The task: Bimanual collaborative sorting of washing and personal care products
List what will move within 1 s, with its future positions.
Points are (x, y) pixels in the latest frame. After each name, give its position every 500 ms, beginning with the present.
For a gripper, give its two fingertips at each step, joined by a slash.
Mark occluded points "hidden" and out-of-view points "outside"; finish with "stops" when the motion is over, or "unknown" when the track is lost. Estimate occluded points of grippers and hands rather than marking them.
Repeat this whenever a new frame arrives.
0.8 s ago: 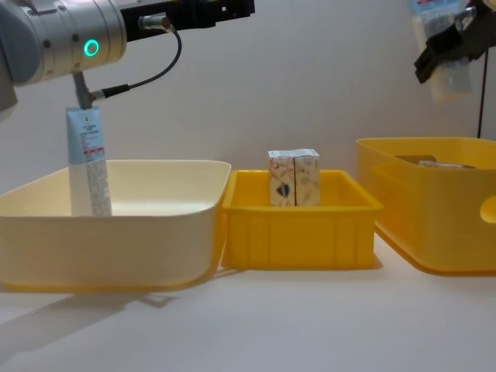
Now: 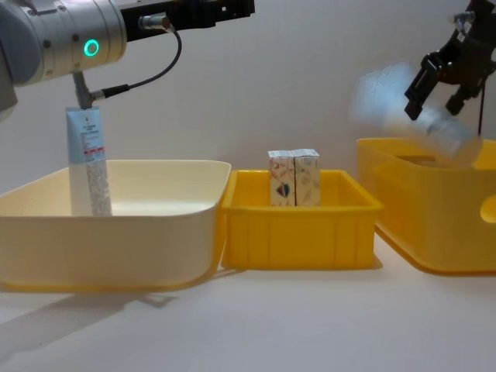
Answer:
light blue and white tube: (416, 115) (453, 203) (457, 225)
right gripper: (412, 118)/(451, 113) (412, 131)/(462, 129) (415, 133)/(467, 134)

